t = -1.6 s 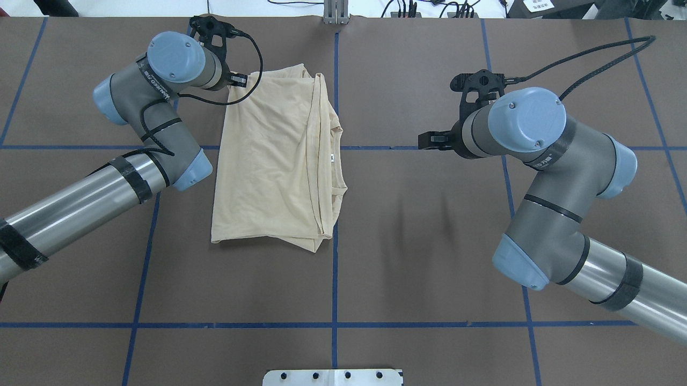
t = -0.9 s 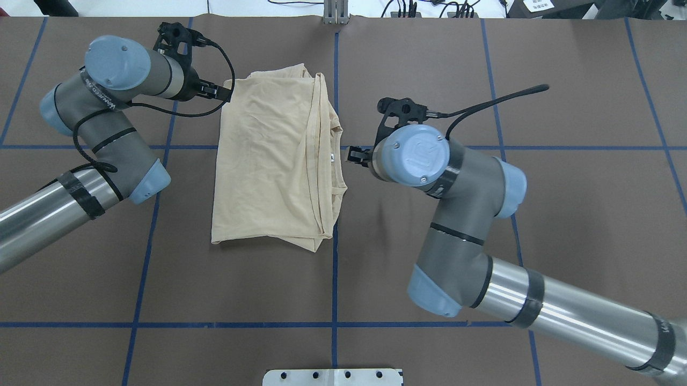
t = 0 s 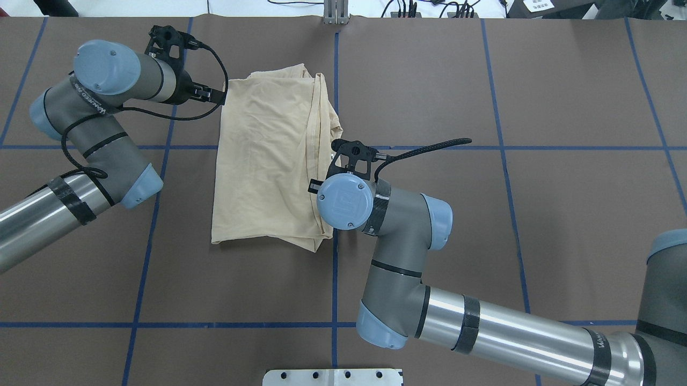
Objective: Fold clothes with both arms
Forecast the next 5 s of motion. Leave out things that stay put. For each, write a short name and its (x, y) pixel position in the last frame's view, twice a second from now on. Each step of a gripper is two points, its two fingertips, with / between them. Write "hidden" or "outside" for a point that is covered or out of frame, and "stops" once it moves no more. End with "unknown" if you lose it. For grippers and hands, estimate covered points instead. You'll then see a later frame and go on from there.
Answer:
cream shirt: (277, 161) (277, 161) (277, 161) (292, 171) (310, 183) (325, 193) stops
robot's right gripper: (334, 191)/(349, 195) (340, 192)/(342, 193) (339, 190)/(339, 190) (371, 204)/(371, 204) (397, 228)/(397, 228) (373, 210)/(390, 211) (348, 200)/(389, 198) (356, 235)/(390, 229) (369, 266)/(383, 262) (376, 268)/(387, 264) (380, 267)/(386, 265)

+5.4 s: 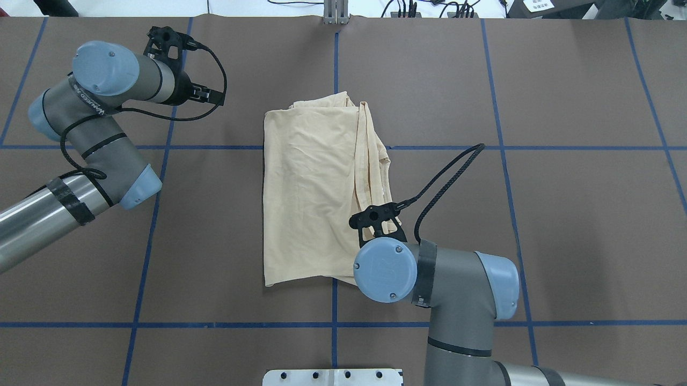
cream shirt: (326, 193) (342, 200) stops
robot's left gripper: (186, 90)/(221, 100) (186, 90)/(221, 100) (186, 91)/(221, 100) (186, 92)/(221, 101) (186, 92)/(221, 102) (186, 92)/(221, 102) (186, 92)/(221, 102) (187, 93)/(222, 102) (206, 105)/(240, 108) (243, 199)/(279, 196) (266, 283)/(303, 276)
robot's right gripper: (396, 264)/(396, 264) (426, 274)/(429, 274) (389, 259)/(422, 255) (373, 215)/(412, 204) (372, 201)/(397, 193) (378, 200)/(391, 195) (388, 198)/(388, 198) (407, 200)/(417, 196) (396, 186)/(431, 179) (418, 189)/(457, 183) (431, 193)/(471, 188)

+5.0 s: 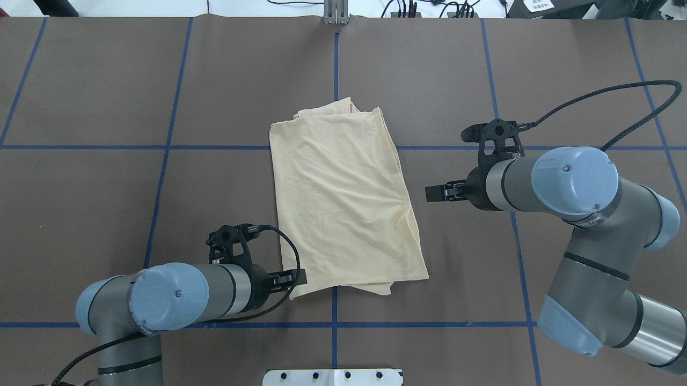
robot's left gripper: (266, 284)/(303, 276) (280, 297)/(304, 292) (289, 296)/(307, 292) (290, 296)/(307, 292) (290, 294)/(307, 290) (291, 291)/(309, 287) (291, 290)/(307, 287) (299, 287)/(299, 287) stops
robot's right gripper: (431, 193)/(471, 188) (431, 194)/(471, 188) (431, 194)/(471, 189) (431, 194)/(472, 189) (431, 194)/(471, 189) (431, 194)/(471, 189) (431, 194)/(471, 189) (427, 194)/(468, 193) (392, 229)/(429, 240) (365, 264)/(396, 280) (368, 263)/(396, 276)

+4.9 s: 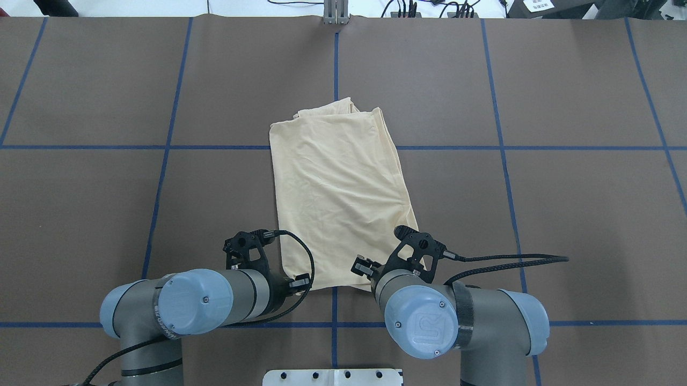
cream shirt: (343, 200) (343, 200) (343, 200) (343, 200) (343, 200) (343, 200) (343, 200) (343, 200) (344, 214) (345, 231) (345, 222)
robot's left gripper: (299, 285)/(300, 285) (299, 285)/(300, 285) (299, 285)/(300, 285) (299, 285)/(300, 285) (299, 285)/(300, 285) (299, 285)/(300, 285) (299, 285)/(300, 285) (299, 285)/(300, 285) (300, 286)/(301, 286) (291, 307)/(291, 306) (284, 261)/(285, 261)
robot's right gripper: (367, 264)/(396, 278) (371, 262)/(396, 274) (374, 262)/(398, 274) (372, 267)/(398, 279) (370, 270)/(396, 283) (371, 270)/(394, 282) (370, 270)/(384, 278) (375, 272)/(377, 273) (370, 279)/(372, 281) (379, 301)/(382, 303) (369, 249)/(372, 251)

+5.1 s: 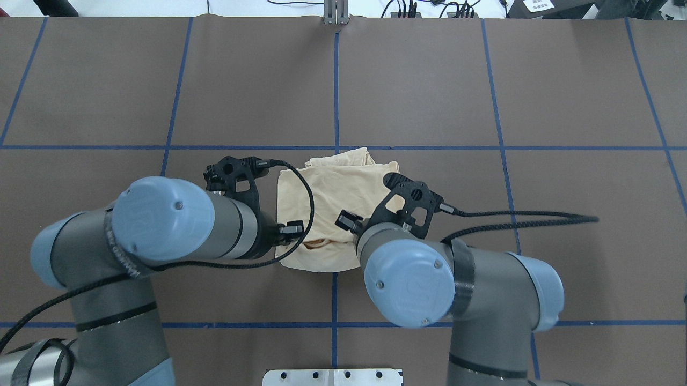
cream shirt: (345, 214) (344, 205) (343, 199) (343, 194) (342, 190) stops
robot's left gripper: (285, 242)/(286, 242) (286, 178)/(287, 178) (278, 156)/(279, 156) (272, 152)/(281, 152) (238, 140)/(276, 145) (221, 134)/(260, 142) (220, 133)/(259, 141) (220, 134)/(259, 142) (201, 144)/(240, 152) (103, 148)/(147, 164) outside
robot's right gripper: (366, 230)/(369, 231) (356, 174)/(359, 175) (355, 152)/(358, 153) (354, 147)/(359, 148) (334, 142)/(365, 150) (328, 175)/(365, 181) (347, 154)/(384, 156) (364, 113)/(400, 111) (364, 107)/(402, 107) (473, 109)/(517, 102) (642, 120)/outside

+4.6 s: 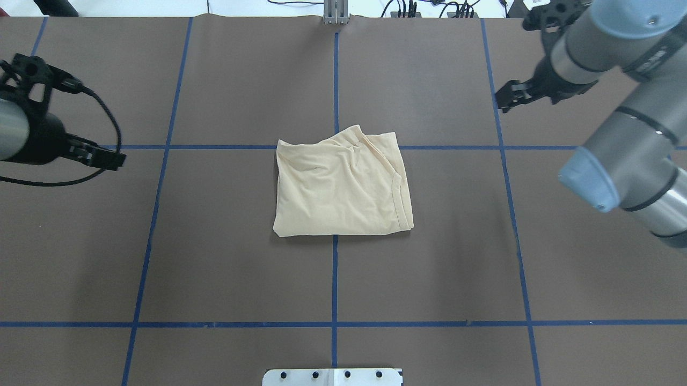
robot's left gripper: (76, 141)/(120, 159) outside outside outside outside outside outside outside outside outside outside
robot's right gripper: (503, 109)/(548, 101) (674, 127)/outside outside outside outside outside outside outside outside outside outside

